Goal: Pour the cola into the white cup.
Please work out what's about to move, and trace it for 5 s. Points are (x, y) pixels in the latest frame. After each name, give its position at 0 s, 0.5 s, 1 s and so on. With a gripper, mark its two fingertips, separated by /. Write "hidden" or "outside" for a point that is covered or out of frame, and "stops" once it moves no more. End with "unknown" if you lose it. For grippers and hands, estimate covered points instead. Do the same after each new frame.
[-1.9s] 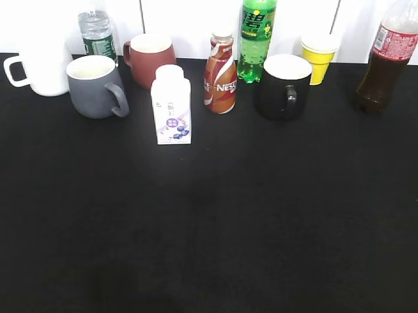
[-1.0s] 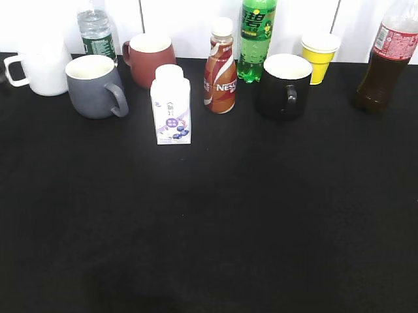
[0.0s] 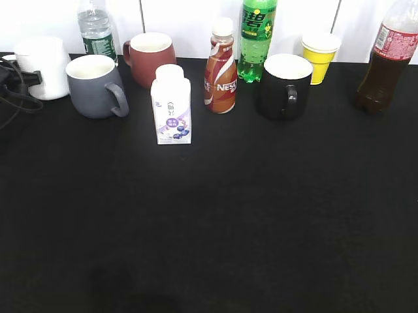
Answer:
white mug: (41, 68) (12, 43) (59, 87) (59, 87) (59, 85) (78, 102) (97, 120) (117, 137) (117, 151) stops
cola bottle with red label: (391, 53) (391, 53) (391, 53) (391, 53) (391, 53) (332, 54) (274, 55) (216, 57) (206, 72) (206, 68) (207, 63)
robot's left gripper: (11, 68)/(13, 67) outside (28, 56)/(31, 57) (29, 56)/(32, 57) (29, 54)/(31, 54) (29, 53)/(31, 54) (46, 60)/(48, 61) (103, 100)/(105, 101) (101, 112)/(103, 113) (101, 115)/(103, 117) (102, 111)/(104, 112)
robot's right gripper: outside outside outside (393, 73)/outside (371, 71)/(407, 73) (367, 66)/(389, 67) (307, 10)/(330, 1) (212, 73)/(222, 45) (221, 66)/(224, 38) (226, 53)/(226, 25) (228, 45)/(229, 17)

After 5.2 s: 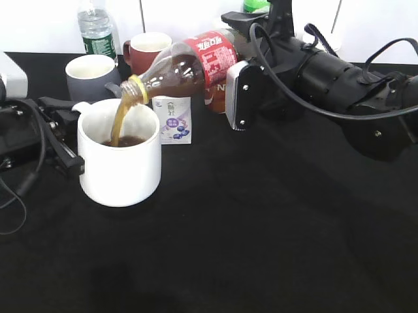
white mug: (118, 151) (115, 131) (75, 100) (15, 78) (30, 71) (47, 68) stops
cola bottle with red label: (208, 61) (209, 50) (278, 34) (330, 25) (334, 26) (343, 26) (385, 25) (368, 46) (363, 52) stops
robot's left gripper: (103, 111)/(104, 112) (100, 92)/(102, 94) (78, 78)/(80, 79) outside (12, 63)/(14, 63) (11, 76)/(28, 76) (7, 66)/(28, 68) (22, 71)/(43, 74) (22, 71)/(43, 74) outside outside
robot's right gripper: (229, 45)/(230, 17) (220, 50)/(227, 20) (223, 42)/(245, 34) (291, 38)/(318, 32) (294, 40)/(322, 34) (296, 40)/(324, 34) (401, 14)/outside (340, 66)/(360, 65) (340, 76)/(373, 75) (397, 157)/outside outside

